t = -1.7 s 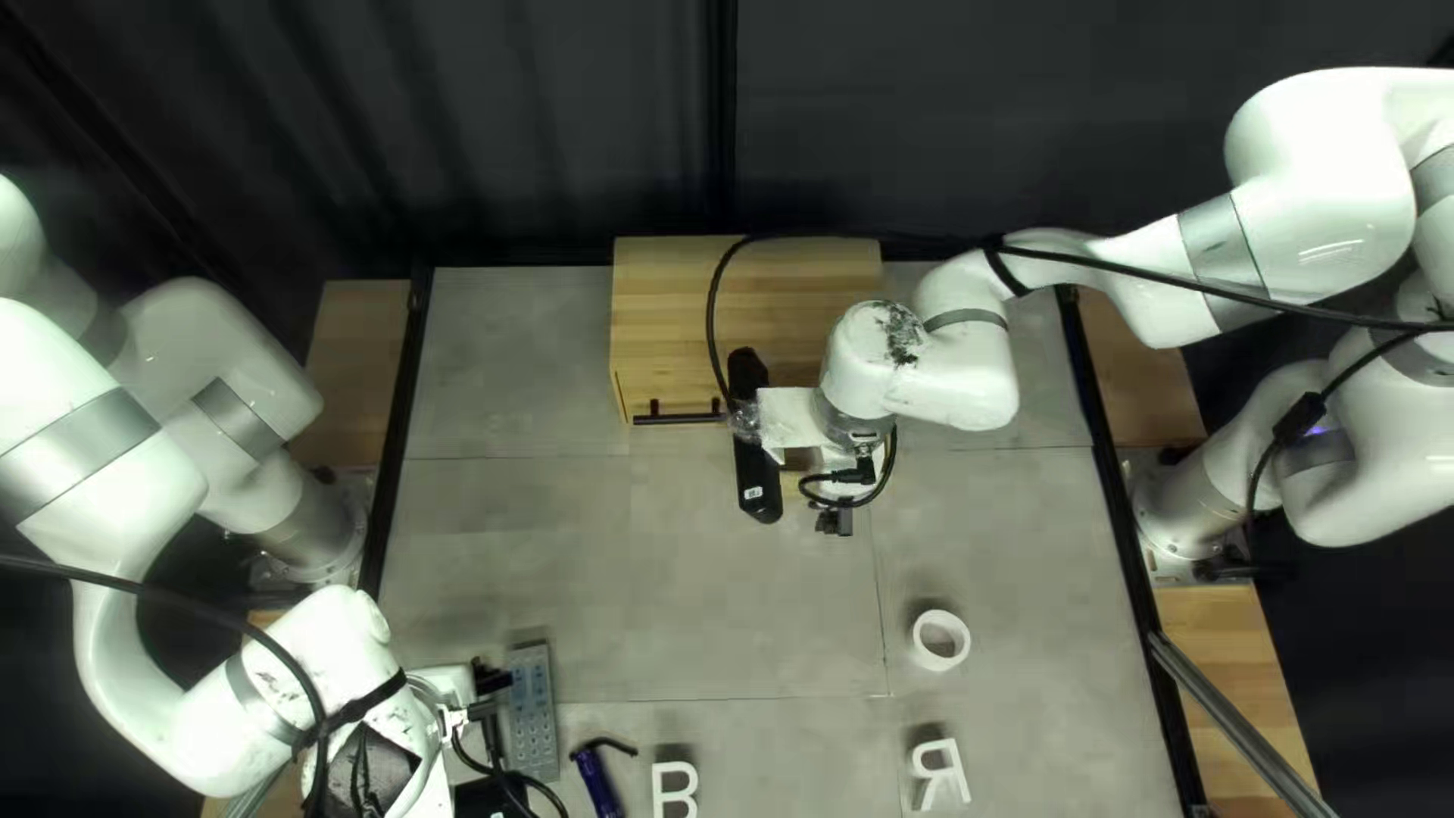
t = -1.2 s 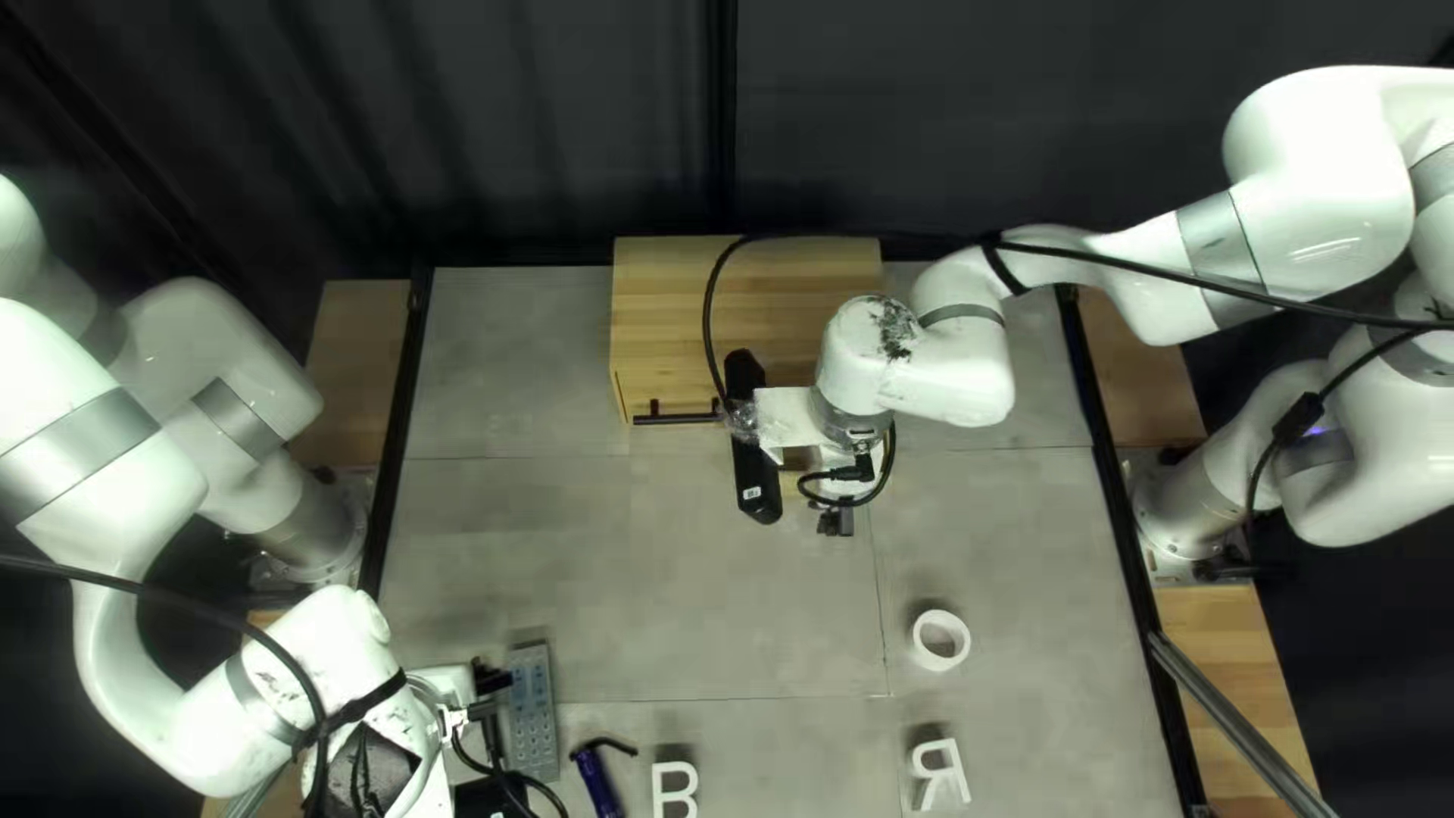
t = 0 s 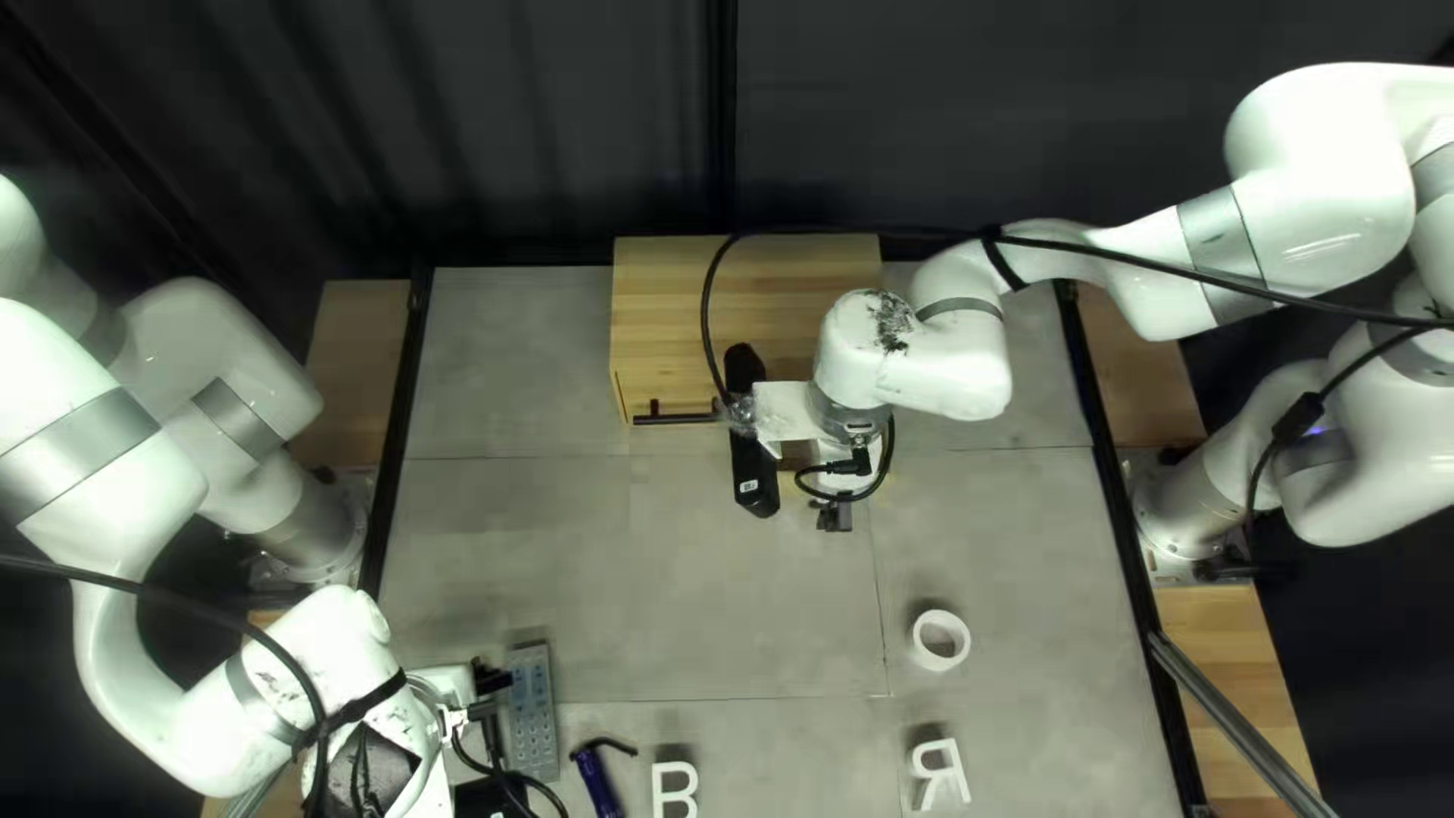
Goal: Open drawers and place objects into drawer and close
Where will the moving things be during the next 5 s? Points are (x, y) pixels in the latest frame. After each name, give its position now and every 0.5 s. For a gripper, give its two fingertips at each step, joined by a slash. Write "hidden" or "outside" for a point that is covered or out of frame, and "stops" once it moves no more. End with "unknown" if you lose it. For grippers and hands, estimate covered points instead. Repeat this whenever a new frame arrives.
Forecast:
small wooden drawer with black knob: (820, 409) (820, 410) (820, 411) (820, 418) (822, 423) (822, 426) (822, 430) stops
right gripper: (818, 414)/(825, 495) (820, 419)/(827, 501) (822, 425)/(829, 507) (827, 431)/(834, 513) (829, 436)/(836, 518) (831, 439)/(838, 521) (833, 443)/(840, 525) (834, 446)/(841, 528) (835, 448)/(842, 530) (836, 450)/(843, 531) (857, 475)/(877, 552)

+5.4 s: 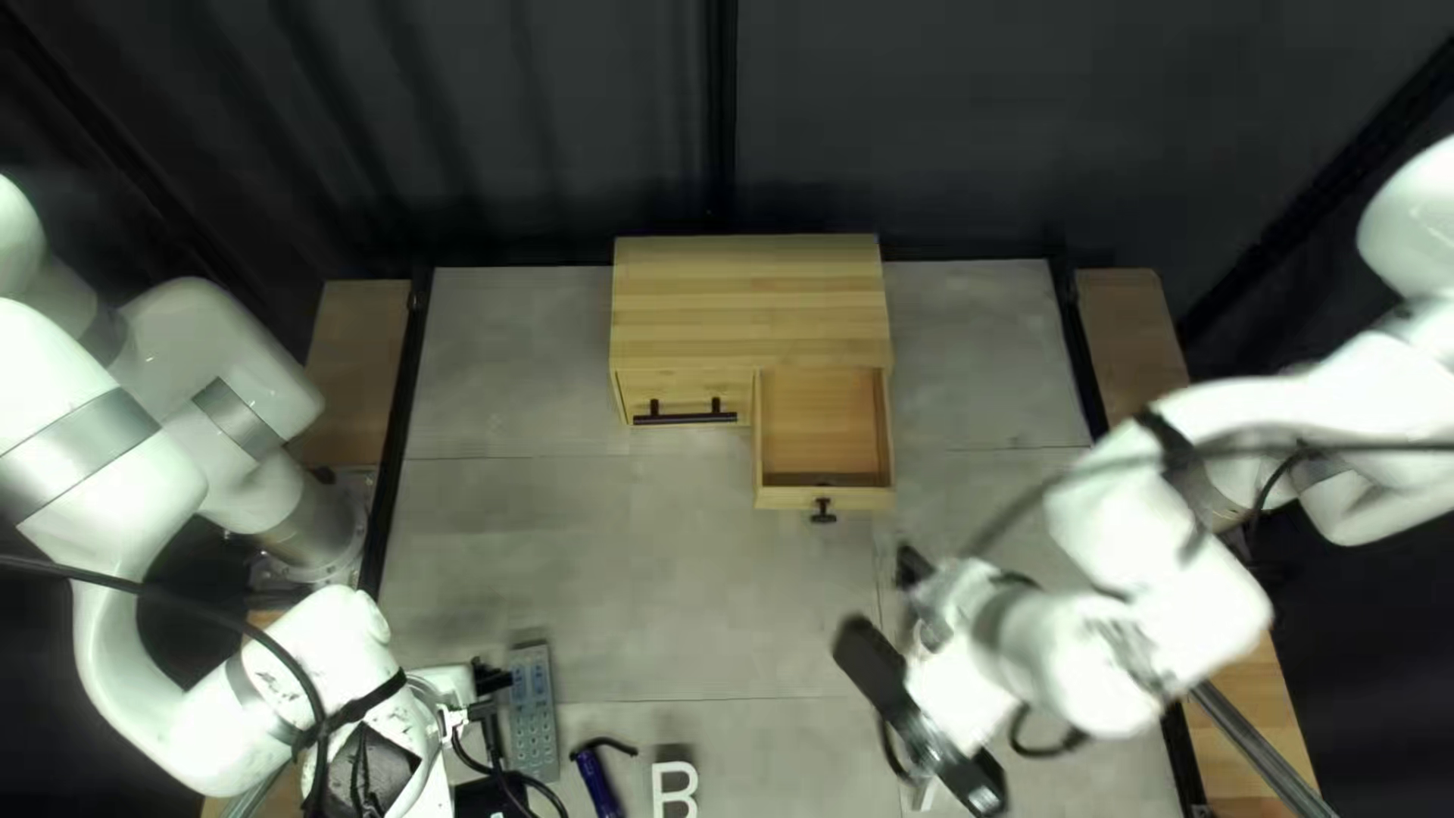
right gripper: (904, 575)/(961, 636) (938, 639)/(1006, 689) (931, 613)/(993, 666) (932, 617)/(994, 667) (932, 632)/(997, 671) (925, 632)/(994, 663) (919, 632)/(991, 656) (912, 631)/(987, 649) (907, 627)/(977, 642) (910, 620)/(964, 634) (882, 580)/(934, 599)

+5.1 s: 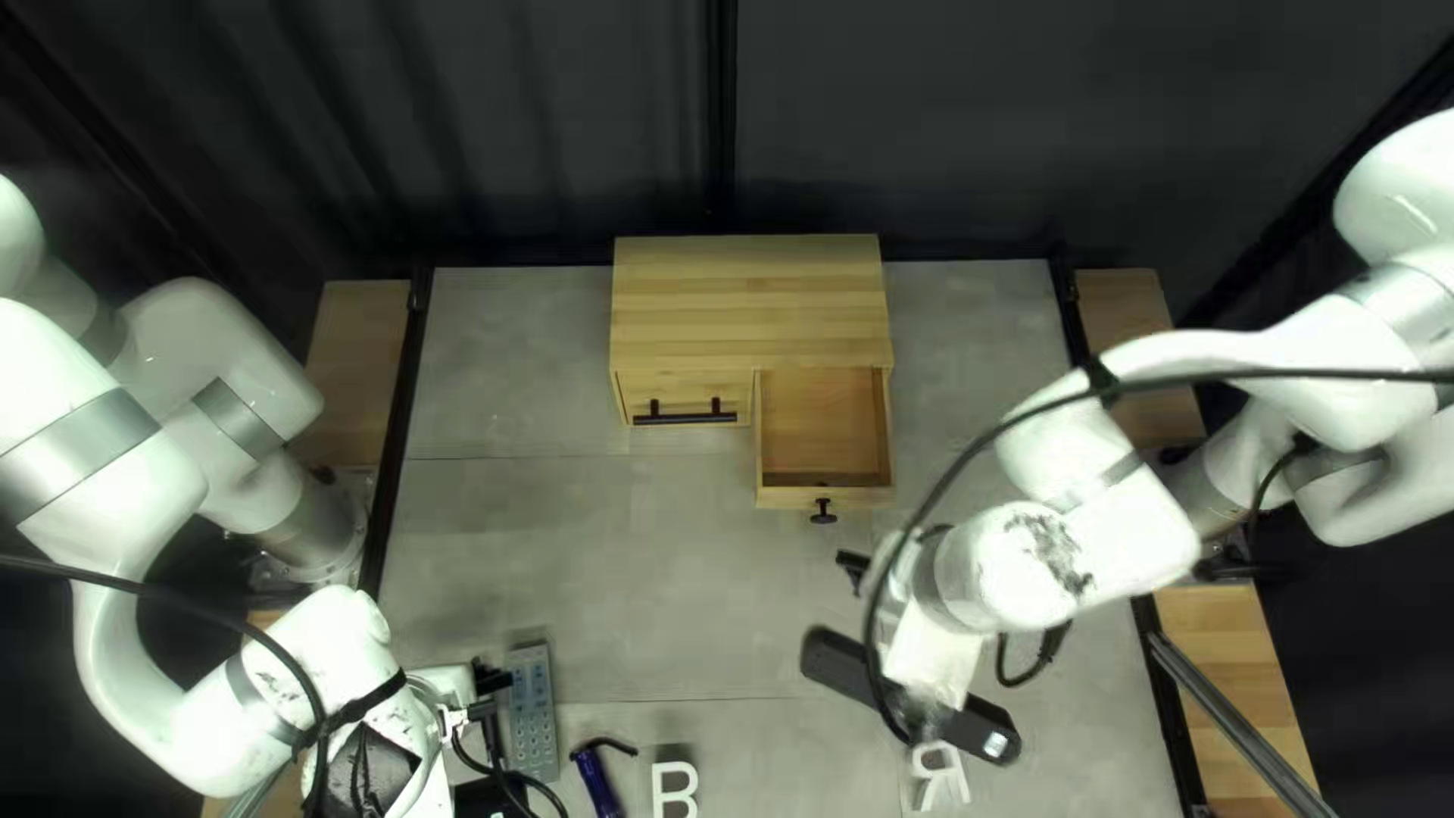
right gripper: (875, 570)/(927, 591) (833, 463)/(870, 503) (827, 434)/(859, 479) (822, 416)/(852, 460) (813, 402)/(843, 445) (795, 399)/(826, 442) (785, 399)/(817, 442) (775, 401)/(808, 445) (774, 392)/(814, 451) (803, 415)/(858, 472) (814, 428)/(885, 467)

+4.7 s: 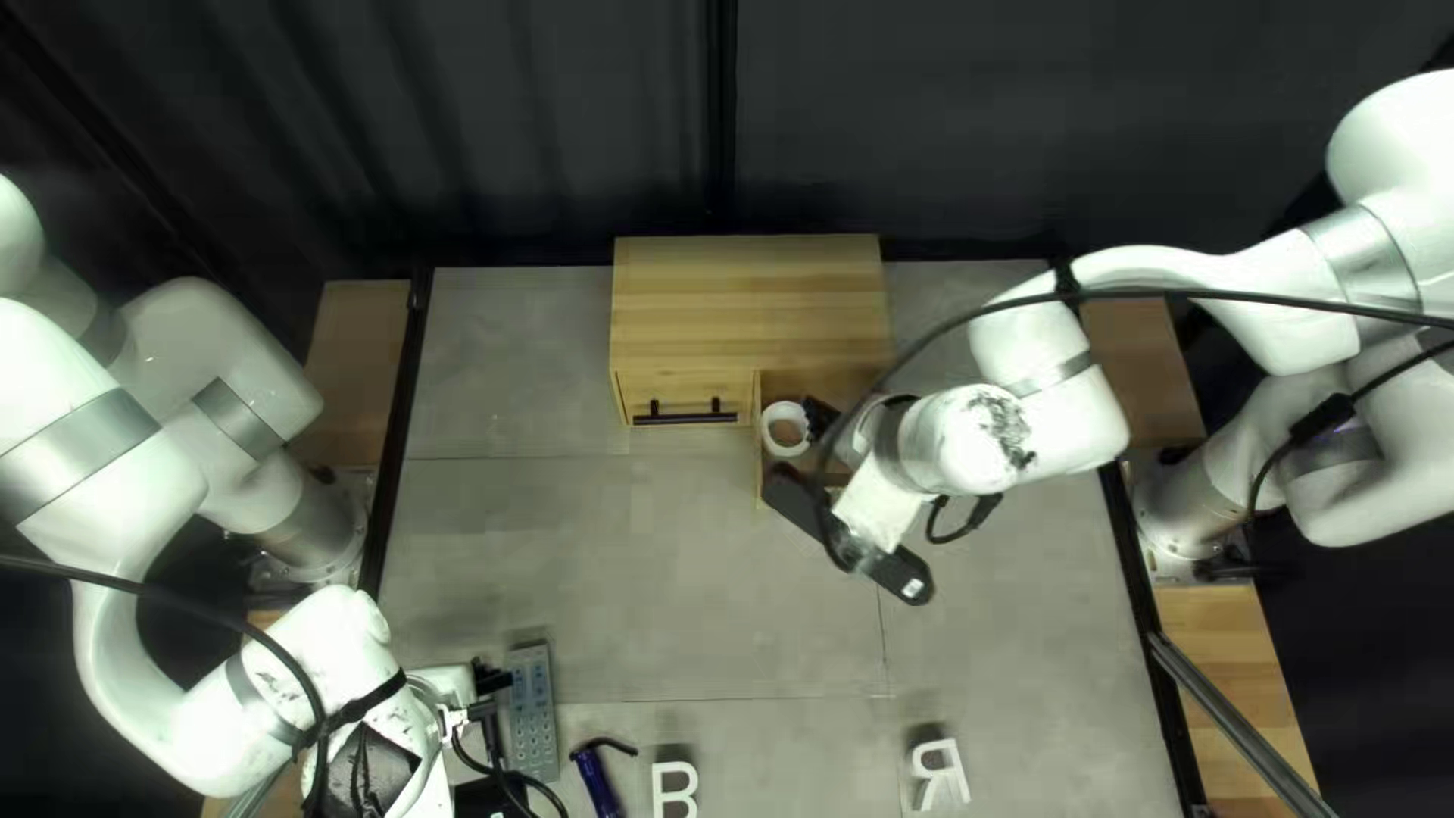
right gripper: (818, 432)/(881, 482) (812, 426)/(887, 459) (798, 422)/(875, 447) (805, 436)/(883, 459) (841, 536)/(921, 558) (896, 692)/(978, 714) (913, 744)/(992, 768) (916, 771)/(993, 793) (916, 787)/(991, 805) stops

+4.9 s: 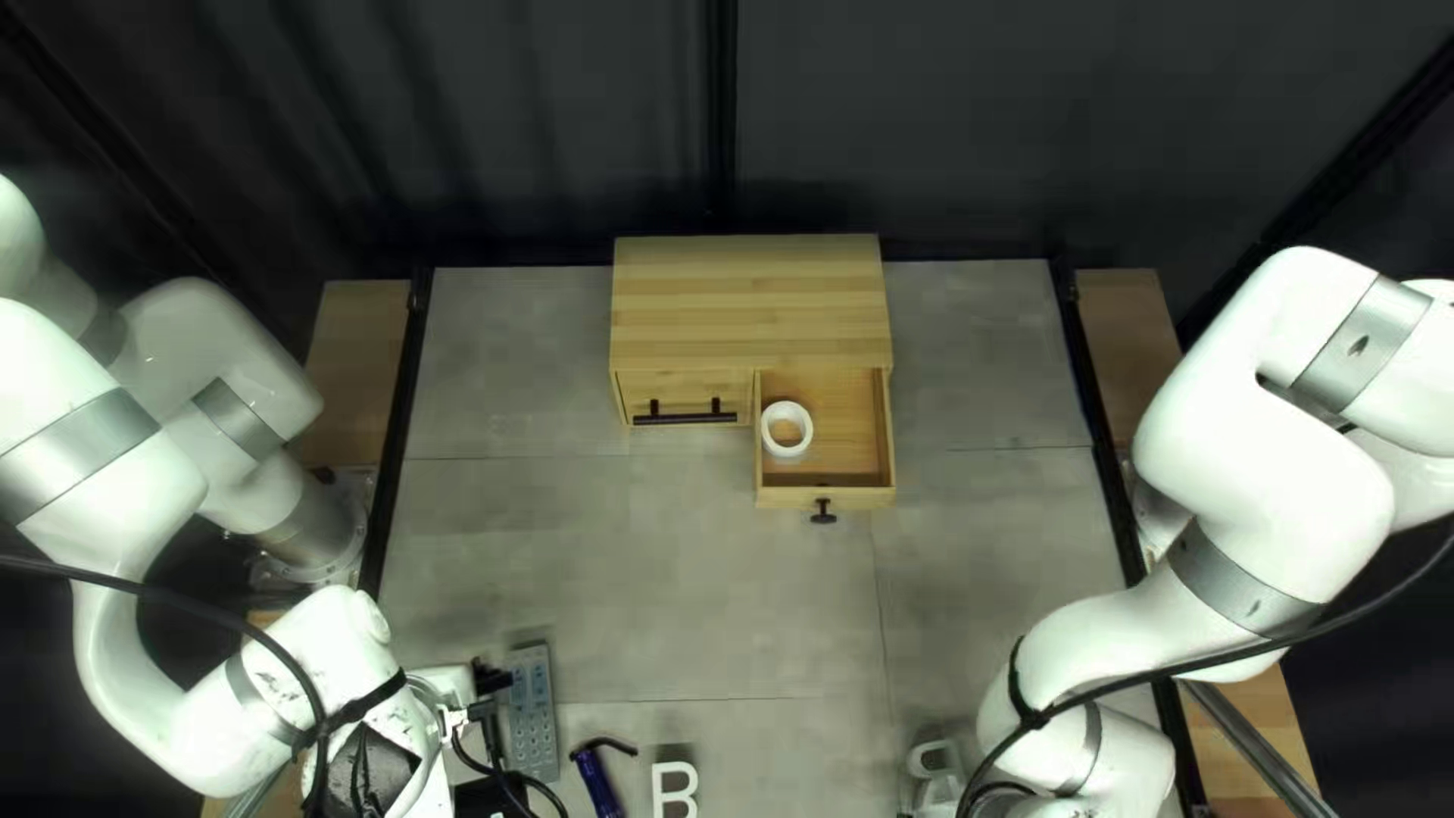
white letter R: (938, 775) (944, 768) (964, 765) (985, 762) (988, 761) hidden hidden hidden hidden hidden hidden
right gripper: (911, 795)/(984, 804) (918, 784)/(973, 788) (934, 780)/(988, 785) (950, 776)/(1002, 782) (951, 765)/(1003, 772) (948, 753)/(1000, 760) (947, 742)/(1001, 749) (947, 732)/(1002, 739) (922, 622)/(979, 628) (876, 502)/(933, 504) (838, 468)/(895, 468)

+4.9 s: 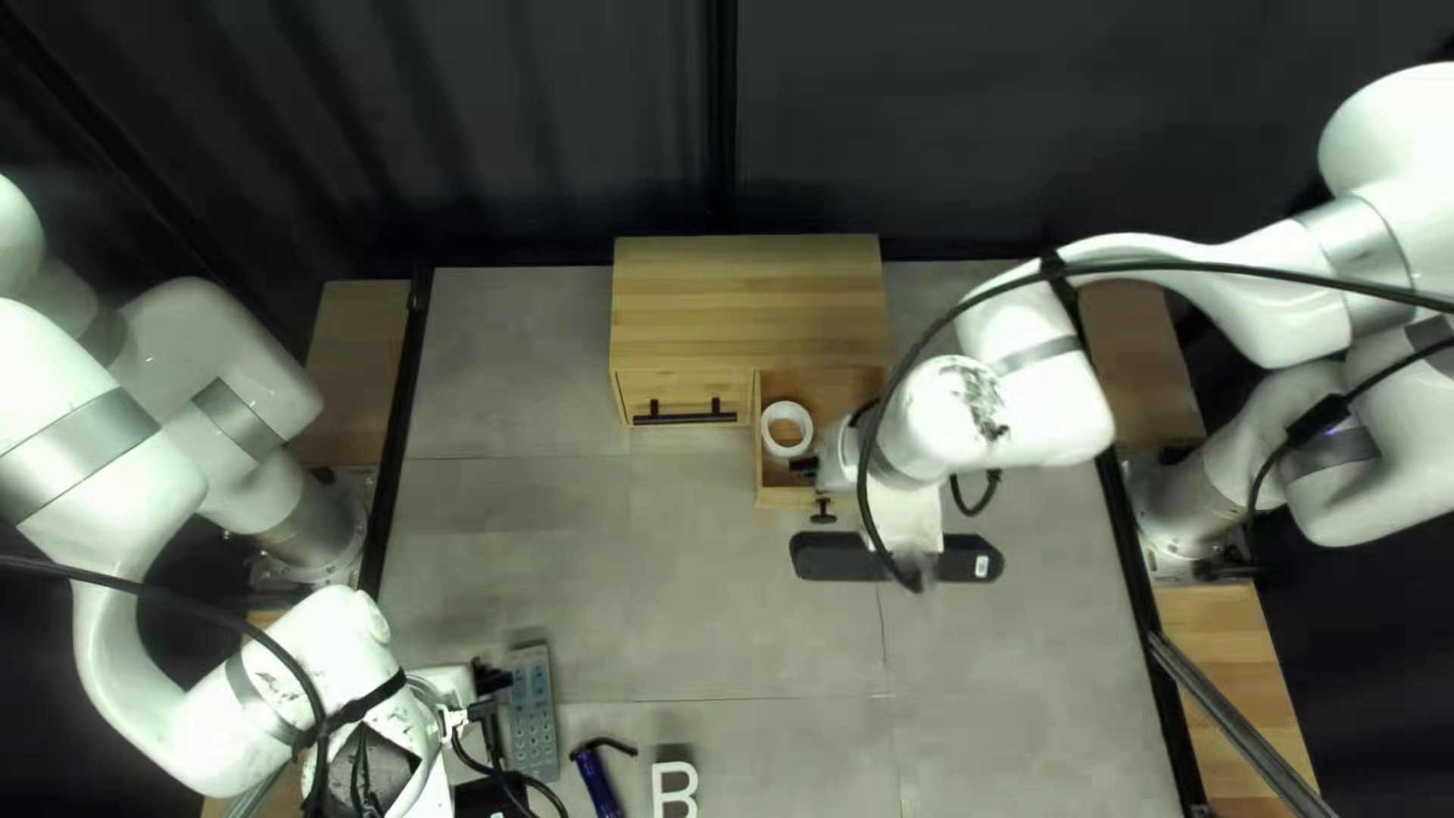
right gripper: (838, 470)/(895, 470) (836, 455)/(892, 454) (834, 440)/(889, 438) (834, 433)/(888, 430) (830, 429)/(885, 426) (826, 427)/(880, 422) (825, 425)/(878, 421) (822, 425)/(874, 420) (819, 423)/(874, 418) (806, 421)/(888, 417) (819, 411)/(902, 410)

